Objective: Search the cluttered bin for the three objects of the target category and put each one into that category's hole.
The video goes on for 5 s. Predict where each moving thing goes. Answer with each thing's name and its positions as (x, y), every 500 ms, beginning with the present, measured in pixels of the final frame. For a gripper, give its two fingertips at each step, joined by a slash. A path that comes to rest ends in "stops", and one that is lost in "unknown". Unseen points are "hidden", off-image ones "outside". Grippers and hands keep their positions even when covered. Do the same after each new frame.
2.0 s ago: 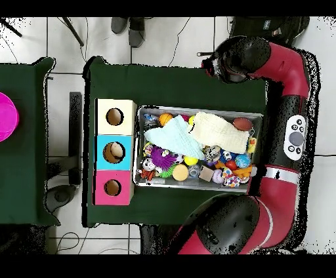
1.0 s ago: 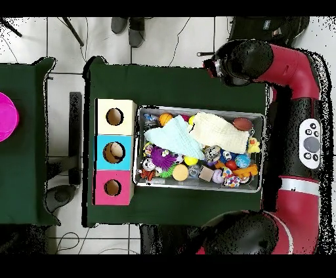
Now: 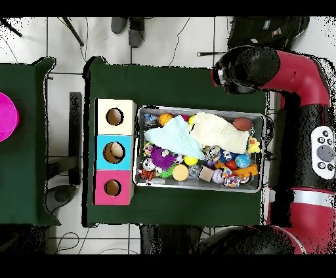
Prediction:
gripper: (220, 78)/(232, 75) (220, 78)/(232, 75) (215, 84)/(226, 81) (207, 91)/(218, 87) (204, 98)/(214, 95) (209, 108)/(219, 105) (206, 113)/(216, 109) (201, 118)/(211, 113) (201, 117)/(211, 113) (200, 116)/(210, 111) (196, 116)/(206, 112)

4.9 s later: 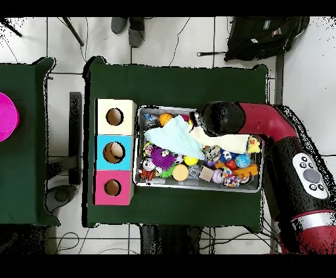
gripper: (197, 116)/(207, 112) (195, 116)/(205, 112) (194, 115)/(203, 111) (192, 116)/(202, 112) (196, 114)/(196, 114) (196, 114)/(196, 114) (193, 117)/(193, 117) (185, 125)/(185, 125) (177, 129)/(177, 129) (178, 128)/(178, 128) (181, 122)/(181, 122)

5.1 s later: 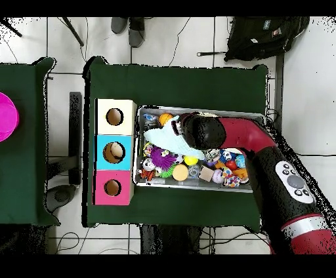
gripper: (183, 119)/(184, 119) (182, 121)/(192, 117) (184, 122)/(194, 117) (190, 119)/(200, 115) (202, 117)/(212, 113) (204, 116)/(214, 113) (202, 119)/(212, 115) (199, 122)/(208, 119) (197, 124)/(207, 120) stops

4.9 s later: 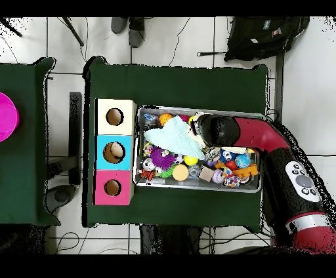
cream cloth: (218, 133) (218, 133) (218, 133) (217, 133) (217, 132) (216, 132) (216, 132) (213, 131) (204, 131) (200, 130) (200, 130)
light blue cloth: (174, 139) (174, 139) (174, 139) (174, 139) (174, 139) (174, 139) (174, 139) (173, 139) (169, 137) stops
gripper: (197, 124)/(206, 121) (194, 127)/(203, 123) (188, 130)/(198, 127) (184, 132)/(194, 128) (184, 132)/(193, 128) (189, 130)/(189, 130) (189, 130)/(189, 130) (183, 130)/(183, 130) (172, 129)/(172, 129) (166, 129)/(170, 128) (163, 130)/(172, 127)

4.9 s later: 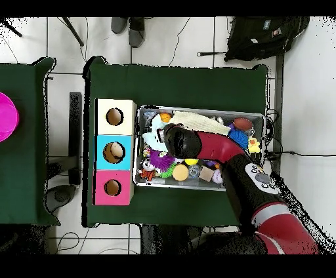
gripper: (163, 130)/(172, 127) (161, 132)/(171, 129) (162, 134)/(172, 131) (168, 134)/(178, 131) (176, 133)/(186, 131) (185, 129)/(195, 127) (192, 124)/(202, 123) (199, 118)/(209, 117) (204, 112)/(215, 111) (210, 116)/(221, 115) (214, 121)/(225, 120)

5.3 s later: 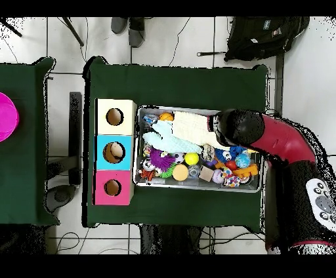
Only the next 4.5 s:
gripper: (216, 122)/(227, 121) (217, 124)/(228, 124) (224, 118)/(236, 117) (237, 112)/(249, 112) (243, 110)/(254, 110) (243, 111)/(254, 111) (241, 107)/(252, 107) (234, 111)/(245, 110) (224, 111)/(234, 108) (215, 98)/(224, 93)

